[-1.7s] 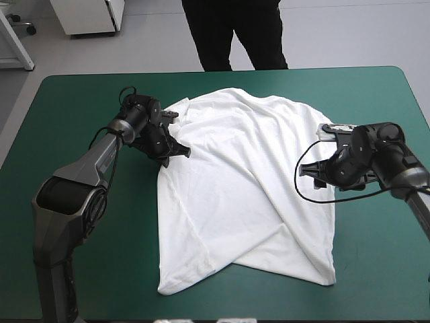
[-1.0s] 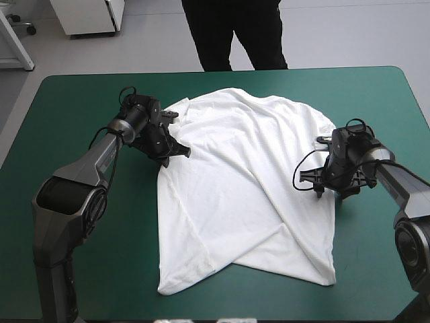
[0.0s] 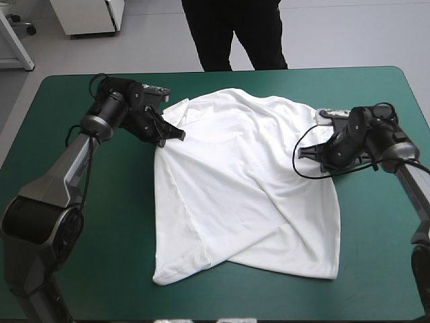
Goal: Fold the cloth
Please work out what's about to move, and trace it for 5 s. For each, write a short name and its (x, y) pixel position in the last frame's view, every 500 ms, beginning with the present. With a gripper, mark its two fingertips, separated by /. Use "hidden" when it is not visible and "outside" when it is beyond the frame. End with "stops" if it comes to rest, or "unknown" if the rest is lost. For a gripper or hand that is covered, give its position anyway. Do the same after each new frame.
white cloth: (246, 182) (240, 159) (234, 135) (233, 110) (241, 86) (245, 99) (244, 141) (235, 179) (233, 194) stops
left gripper: (161, 146)/(163, 145) (137, 106)/(140, 104) (114, 66)/(116, 63) (107, 25)/(109, 23) (130, 24)/(132, 22) (146, 87)/(148, 85) (151, 176)/(154, 174) (139, 234)/(142, 233) (128, 247)/(134, 241) (113, 215)/(129, 202) (99, 191)/(123, 191)
right gripper: (322, 171)/(327, 171) (331, 125)/(335, 126) (340, 80)/(343, 80) (341, 40)/(344, 41) (326, 39)/(329, 39) (318, 88)/(322, 89) (316, 165)/(319, 166) (322, 223)/(326, 223) (322, 231)/(329, 233) (329, 205)/(340, 211) (332, 203)/(343, 209)

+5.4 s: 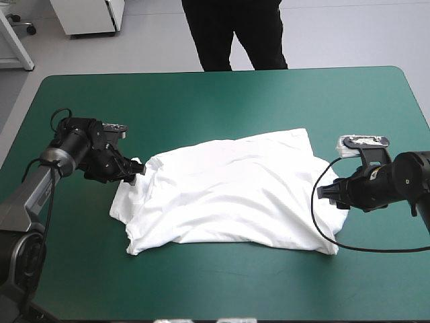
white cloth: (233, 194) (233, 194) (233, 194) (233, 194) (239, 194) stops
left gripper: (106, 180)/(134, 183) (114, 184)/(136, 187) (131, 186)/(134, 186) (125, 182)/(127, 181) (165, 174)/(168, 174) (182, 185)/(186, 185) (179, 172)/(190, 170) (149, 163)/(163, 161) (124, 161)/(138, 160) (123, 161)/(137, 160) (121, 161)/(135, 160)
right gripper: (332, 203)/(343, 209) (333, 205)/(344, 211) (335, 207)/(347, 212) (336, 207)/(347, 213) (337, 207)/(348, 213) (337, 207)/(348, 213) (338, 206)/(349, 211) (343, 198)/(362, 204) (344, 187)/(369, 192) (342, 185)/(360, 189) (345, 184)/(349, 184)

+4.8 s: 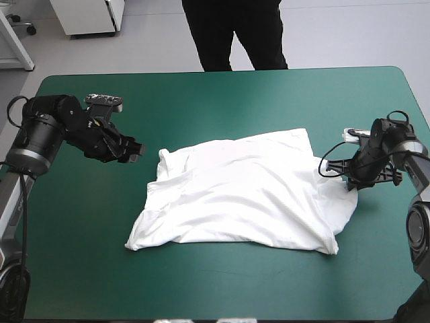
left gripper: (122, 161)/(136, 160) (118, 161)/(132, 160) (118, 161)/(132, 160) (118, 161)/(132, 160) (116, 161)/(130, 158) (116, 172)/(131, 166) (128, 213)/(144, 205) (130, 237)/(145, 235) (132, 243)/(141, 243) (135, 243)/(140, 243) (136, 243)/(140, 242)
right gripper: (349, 189)/(353, 189) (336, 172)/(340, 172) (288, 173)/(293, 173) (269, 185)/(282, 186) (275, 185)/(288, 186) (297, 178)/(308, 180) (313, 177)/(324, 183) (315, 179)/(325, 184) (316, 179)/(326, 184) (316, 199)/(336, 203) (318, 229)/(344, 231)

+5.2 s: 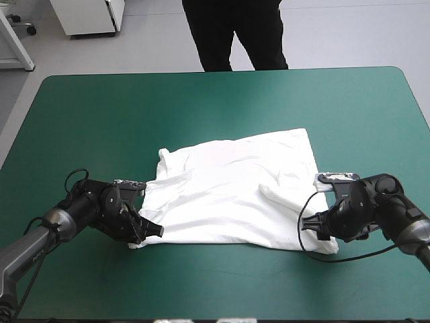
white cloth: (235, 193) (235, 193) (235, 194) (233, 181) (235, 161) (238, 158) (237, 157) stops
left gripper: (136, 243)/(140, 242) (136, 243)/(140, 242) (136, 243)/(139, 242) (136, 207)/(139, 205) (143, 164)/(145, 163) (151, 146)/(154, 145) (157, 147)/(161, 146) (154, 138)/(168, 142) (168, 129)/(184, 132) (213, 144)/(224, 146) (227, 163)/(232, 163)
right gripper: (319, 239)/(345, 241) (319, 251)/(339, 251) (319, 253)/(324, 253) (323, 219)/(327, 220) (320, 169)/(324, 170) (316, 147)/(320, 148) (309, 147)/(315, 147) (302, 145)/(323, 146) (310, 138)/(328, 141) (310, 138)/(328, 141) (309, 143)/(328, 147)

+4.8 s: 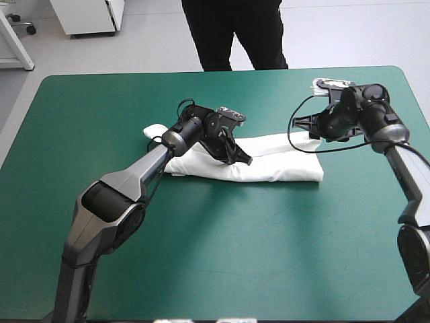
white cloth: (235, 156) (235, 156) (235, 156) (234, 156) (232, 155) (227, 147) (224, 142) (221, 143) (209, 145) (198, 149) (196, 150)
left gripper: (227, 162)/(232, 163) (228, 163)/(232, 164) (228, 164)/(232, 164) (228, 164)/(232, 164) (228, 164)/(232, 164) (228, 164)/(232, 164) (214, 151)/(218, 152) (180, 134)/(183, 133) (152, 151)/(155, 148) (138, 167)/(141, 164) (138, 170)/(141, 167)
right gripper: (311, 138)/(329, 141) (305, 150)/(326, 156) (296, 157)/(322, 163) (292, 162)/(307, 163) (288, 156)/(294, 154) (271, 135)/(276, 135) (261, 122)/(266, 122) (252, 125)/(257, 125) (221, 134)/(225, 134) (181, 134)/(192, 136) (214, 134)/(234, 134)

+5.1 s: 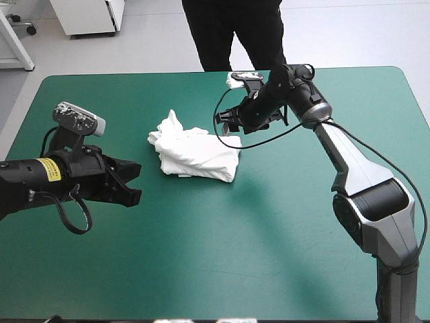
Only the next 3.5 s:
white cloth: (196, 150) (195, 150) (192, 150) (199, 150) (242, 148) (307, 149) (369, 165) (385, 172)
right gripper: (224, 135)/(246, 133) (225, 159)/(243, 159) (222, 161)/(232, 162) (228, 161)/(233, 161) (274, 155)/(279, 155) (339, 165)/(344, 165) (403, 187)/(407, 188) (418, 197)/(423, 199)

